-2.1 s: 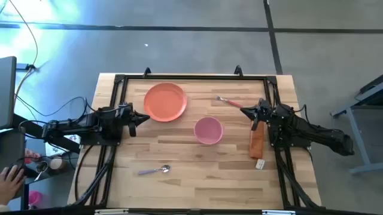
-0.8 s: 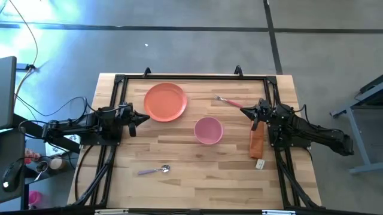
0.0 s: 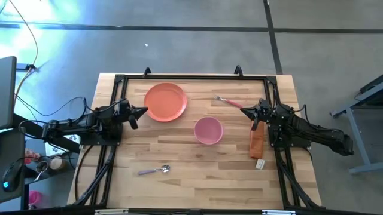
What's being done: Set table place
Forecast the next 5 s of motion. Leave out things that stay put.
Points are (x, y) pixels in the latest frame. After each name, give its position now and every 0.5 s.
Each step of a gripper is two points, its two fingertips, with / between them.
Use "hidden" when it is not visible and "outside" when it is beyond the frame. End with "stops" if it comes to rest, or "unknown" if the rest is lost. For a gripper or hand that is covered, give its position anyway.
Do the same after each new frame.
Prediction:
orange plate: (165, 102) (165, 102) (165, 102) (165, 102) (165, 102) (165, 102) (166, 102) (170, 102) (170, 111) (171, 115) (171, 115)
robot's left gripper: (149, 109)/(149, 109) (147, 102)/(147, 102) (153, 97)/(153, 97) (141, 78)/(142, 79) (144, 80)/(151, 83) (152, 87)/(158, 91) (153, 89)/(156, 91) (156, 91)/(156, 91) (157, 99)/(157, 99) stops
robot's right gripper: (240, 109)/(240, 109) (247, 95)/(247, 95) (244, 85)/(244, 85) (235, 77)/(235, 77) (236, 80)/(236, 80) (236, 81)/(236, 81) (236, 82)/(236, 82) (236, 82)/(236, 82) (233, 85)/(233, 85) (212, 121)/(212, 121) (213, 131)/(213, 131)

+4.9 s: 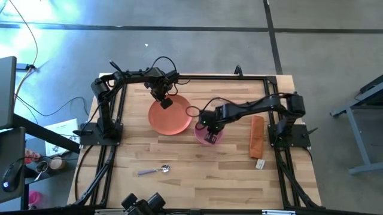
orange plate: (171, 115) (171, 115) (172, 116) (179, 125) (185, 134) (189, 139) stops
pink bowl: (208, 130) (216, 129) (224, 129) (224, 129) (225, 129) (225, 128) (225, 128) (225, 128) (220, 123) (216, 118) (209, 115)
robot's left gripper: (158, 100)/(158, 100) (158, 100)/(158, 100) (159, 100)/(159, 100) (162, 101)/(162, 101) (174, 118)/(174, 118) (175, 121)/(175, 122) (179, 104)/(183, 111) (172, 90)/(178, 98) (167, 89)/(173, 97) (188, 90)/(193, 98) (193, 100)/(198, 107)
robot's right gripper: (211, 131)/(211, 131) (228, 130)/(228, 130) (240, 126)/(240, 126) (238, 114)/(238, 114) (247, 101)/(247, 101) (246, 102)/(246, 102) (242, 110)/(246, 107) (233, 127)/(237, 125) (231, 118)/(231, 118) (225, 103)/(225, 103) (217, 105)/(217, 105)

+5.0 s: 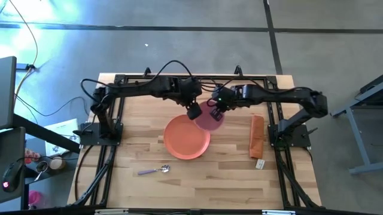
pink bowl: (209, 115) (205, 113) (199, 117) (193, 127) (186, 137) stops
robot's left gripper: (193, 100)/(198, 107) (196, 101)/(200, 107) (195, 101)/(195, 101) (184, 113)/(184, 113) (183, 127)/(183, 127) (186, 126)/(186, 126) (185, 126)/(185, 126) (181, 123)/(183, 128) (161, 93)/(167, 100) (132, 82)/(140, 87) (131, 83)/(139, 88)
robot's right gripper: (217, 105)/(217, 105) (214, 101)/(214, 101) (212, 104)/(213, 103) (233, 86)/(236, 82) (237, 85)/(241, 81) (237, 85)/(241, 81) (237, 85)/(241, 81) (237, 85)/(241, 81) (219, 105)/(221, 103) (207, 128)/(207, 128) (205, 134)/(205, 134)

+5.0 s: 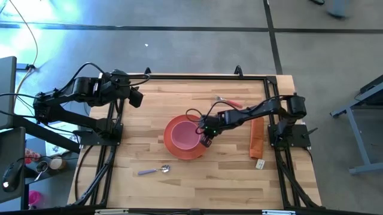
orange plate: (187, 137) (192, 136) (200, 133) stops
pink bowl: (186, 135) (191, 134) (200, 131) stops
fork with pink handle: (229, 102) (229, 102) (229, 102) (229, 102) (229, 102) (229, 102) (228, 101) (229, 98) (230, 96) (238, 110) (233, 138)
robot's left gripper: (131, 83)/(139, 88) (131, 83)/(138, 88) (131, 83)/(138, 88) (132, 84)/(140, 88) (137, 86)/(144, 91) (138, 87)/(145, 91) (138, 87)/(145, 92) (138, 87)/(145, 92) (138, 87)/(145, 92) (137, 84)/(145, 89) (141, 84)/(147, 89)
robot's right gripper: (205, 134)/(205, 134) (211, 129)/(211, 129) (218, 128)/(218, 128) (221, 116)/(221, 116) (235, 107)/(236, 105) (235, 105)/(238, 101) (232, 105)/(234, 101) (230, 106)/(231, 103) (231, 99)/(231, 99) (238, 114)/(239, 114) (234, 141)/(235, 141)

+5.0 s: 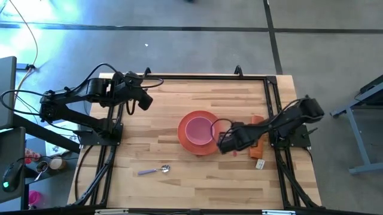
robot's left gripper: (141, 84)/(147, 89) (141, 85)/(148, 91) (141, 85)/(148, 91) (141, 85)/(148, 91) (141, 85)/(148, 91) (141, 85)/(148, 91) (139, 89)/(144, 96) (147, 126)/(150, 134) (145, 159)/(147, 167) (148, 164)/(149, 173) (149, 168)/(150, 176)
robot's right gripper: (234, 141)/(235, 141) (233, 139)/(233, 139) (233, 137)/(235, 137) (231, 134)/(234, 134) (231, 132)/(234, 132) (230, 136)/(234, 136) (231, 131)/(234, 131) (243, 118)/(246, 118) (249, 117)/(252, 116) stops

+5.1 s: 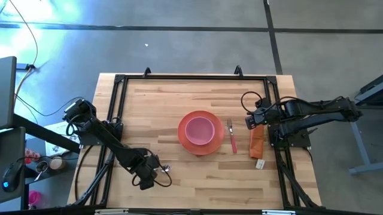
spoon with purple handle: (154, 170) (154, 170) (154, 164) (157, 161) (158, 160) (158, 160) (158, 160) (157, 159) (159, 154) stops
robot's left gripper: (149, 168)/(150, 176) (147, 166)/(148, 173) (148, 166)/(149, 167) (153, 163)/(153, 163) (154, 162)/(154, 162) (149, 159)/(153, 167) (149, 160)/(152, 165) (152, 163)/(153, 163) (152, 156)/(152, 156) (162, 149)/(165, 153) (160, 147)/(166, 154)

